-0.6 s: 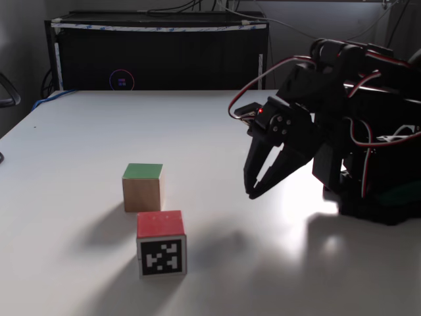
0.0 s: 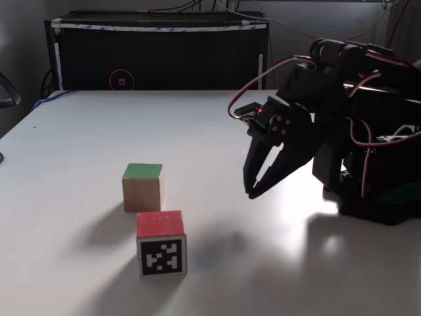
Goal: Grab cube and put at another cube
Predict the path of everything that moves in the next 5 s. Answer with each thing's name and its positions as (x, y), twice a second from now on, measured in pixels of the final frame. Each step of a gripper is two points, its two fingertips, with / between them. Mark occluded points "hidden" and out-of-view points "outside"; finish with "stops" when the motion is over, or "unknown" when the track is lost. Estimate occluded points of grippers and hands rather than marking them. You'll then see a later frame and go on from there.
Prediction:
green-topped wooden cube: (143, 188) (143, 188) (143, 188) (143, 188) (143, 188) (143, 188) (141, 187) (141, 182) (151, 175) (168, 172) (169, 180)
gripper: (250, 197)/(250, 197) (233, 165)/(226, 160) (199, 140)/(161, 123) (176, 160)/(125, 150) (171, 183)/(120, 178) (166, 195)/(118, 192) (163, 203)/(117, 202) (154, 198)/(122, 195) (165, 176)/(129, 169) (186, 184)/(144, 179) (185, 196)/(142, 194)

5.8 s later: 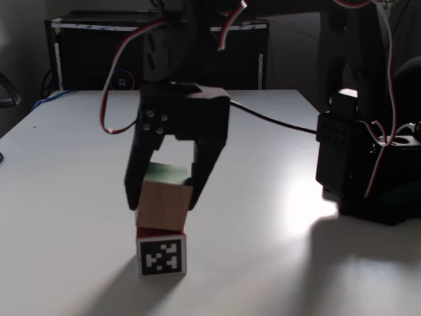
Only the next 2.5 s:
gripper: (184, 211)/(141, 211) (189, 214)/(127, 217) (207, 159)/(123, 155) (223, 57)/(204, 28) (228, 159)/(228, 159) (242, 178)/(242, 178)

